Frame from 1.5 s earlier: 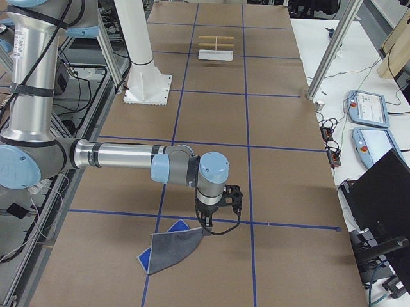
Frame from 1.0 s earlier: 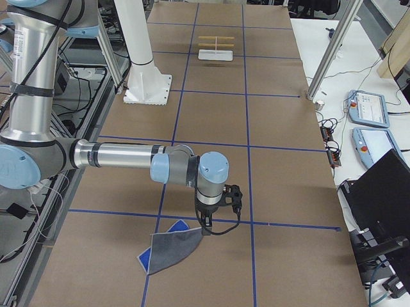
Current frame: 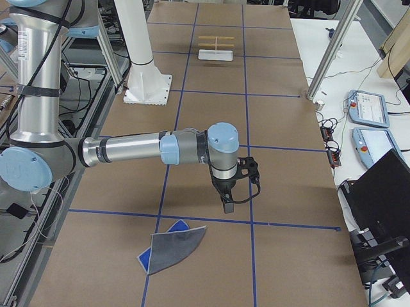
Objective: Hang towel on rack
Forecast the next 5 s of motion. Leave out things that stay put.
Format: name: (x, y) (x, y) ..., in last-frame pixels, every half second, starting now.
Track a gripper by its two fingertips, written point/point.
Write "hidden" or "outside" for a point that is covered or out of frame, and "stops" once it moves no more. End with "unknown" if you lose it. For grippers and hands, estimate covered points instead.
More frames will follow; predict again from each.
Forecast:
grey and blue towel: (172, 246) (172, 246) (172, 246) (172, 246) (172, 246) (172, 246) (172, 246) (172, 246) (173, 245) (180, 239) (205, 216)
robot's right gripper: (222, 190)/(227, 211) (214, 194)/(220, 216) (198, 216)/(201, 239) (180, 234)/(181, 257) (176, 241)/(177, 263) (172, 246)/(173, 267) (169, 251)/(169, 269) (164, 256)/(164, 273) (165, 261)/(164, 268) (173, 256)/(173, 256) (211, 222)/(211, 222)

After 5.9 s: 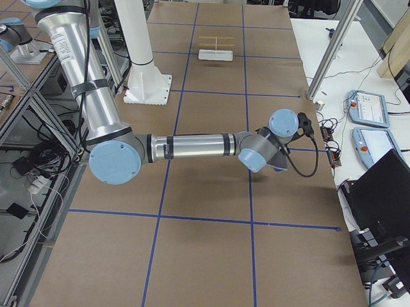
grey and blue towel: (272, 151) (268, 117) (263, 85) (256, 76) (250, 67) (247, 63) (247, 63) (248, 65) (245, 63) (239, 57) (229, 51)
robot's left gripper: outside (260, 14)/(257, 15) (257, 34)/(260, 34) (253, 51)/(262, 48) (250, 55)/(261, 51) (251, 56)/(257, 54) (253, 56)/(253, 56) (253, 56)/(253, 56) (253, 55)/(253, 55) (246, 48)/(246, 48) (234, 43)/(234, 43)
robot's right gripper: (279, 142)/(279, 142) (277, 99)/(277, 99) (266, 74)/(266, 74) (257, 61)/(257, 62) (249, 50)/(249, 50) (247, 49)/(247, 50) (247, 49)/(247, 49) (245, 48)/(246, 53) (242, 51)/(245, 66) (251, 79)/(254, 92) (257, 111)/(264, 124)

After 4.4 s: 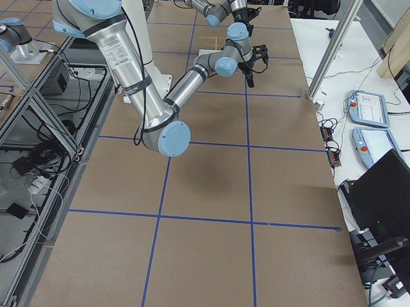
grey and blue towel: (242, 59) (230, 52) (229, 46) (229, 39) (226, 39) stops
robot's left gripper: (248, 50)/(248, 50) (236, 44)/(236, 44) (232, 40)/(232, 40) (232, 32)/(232, 32) (226, 29)/(226, 29) (223, 29)/(223, 29) (224, 28)/(225, 27) (230, 17)/(231, 16) (239, 3)/(238, 5) outside outside
robot's right gripper: (249, 72)/(252, 86) (255, 104)/(262, 117) (263, 132)/(273, 145) (267, 151)/(278, 166) (264, 164)/(275, 180) (259, 175)/(269, 192) (255, 180)/(265, 199) (252, 184)/(262, 203) (240, 200)/(247, 222) (227, 214)/(230, 237) (225, 216)/(228, 239)

